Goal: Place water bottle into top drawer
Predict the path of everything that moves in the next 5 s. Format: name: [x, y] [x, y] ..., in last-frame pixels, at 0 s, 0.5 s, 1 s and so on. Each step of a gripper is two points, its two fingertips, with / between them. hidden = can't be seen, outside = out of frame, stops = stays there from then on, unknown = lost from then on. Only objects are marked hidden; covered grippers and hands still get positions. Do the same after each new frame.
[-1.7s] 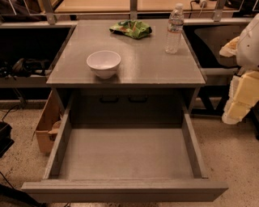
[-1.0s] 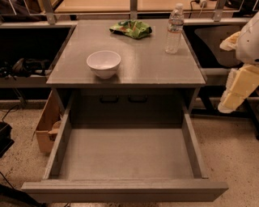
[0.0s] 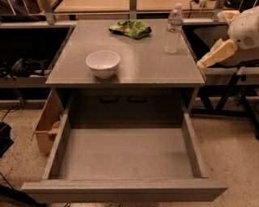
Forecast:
clear plastic water bottle: [175, 30] [175, 30] [175, 30] [175, 30] [175, 30] [175, 30] [175, 30] [170, 30] [170, 30] [170, 28] [170, 21]
robot gripper: [199, 65]/[219, 15] [193, 64]/[215, 19] [185, 59]/[209, 21] [175, 52]/[203, 22] [165, 44]/[196, 22] [162, 38]/[191, 20] [160, 32]/[187, 19] [160, 28]/[174, 21] [162, 27]/[172, 22] [162, 26]/[173, 19] [161, 20]/[174, 11]

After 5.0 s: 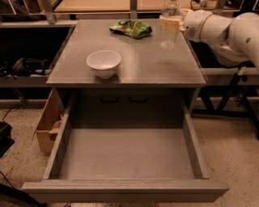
clear plastic water bottle: [170, 21] [177, 38] [184, 55] [174, 88] [155, 114] [146, 116] [138, 119] [131, 119] [128, 119] [127, 119] [126, 118]
robot gripper: [161, 20]/[174, 11] [166, 38]/[181, 26] [172, 56]/[188, 41] [164, 91]/[177, 75] [146, 116]/[157, 102] [138, 119]/[147, 105] [130, 120]/[139, 107] [123, 120]/[132, 107] [121, 118]/[130, 106] stops

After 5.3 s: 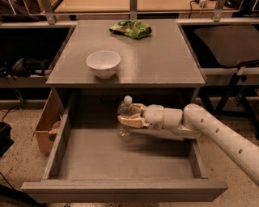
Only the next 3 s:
clear plastic water bottle: [126, 117] [126, 119] [114, 131] [96, 148] [90, 153] [91, 153] [93, 153]
robot gripper: [119, 118]/[129, 106] [118, 120]/[128, 106] [119, 126]/[129, 103] [121, 133]/[131, 99] [135, 136]/[142, 96] [155, 136]/[157, 93] [175, 136]/[173, 91]

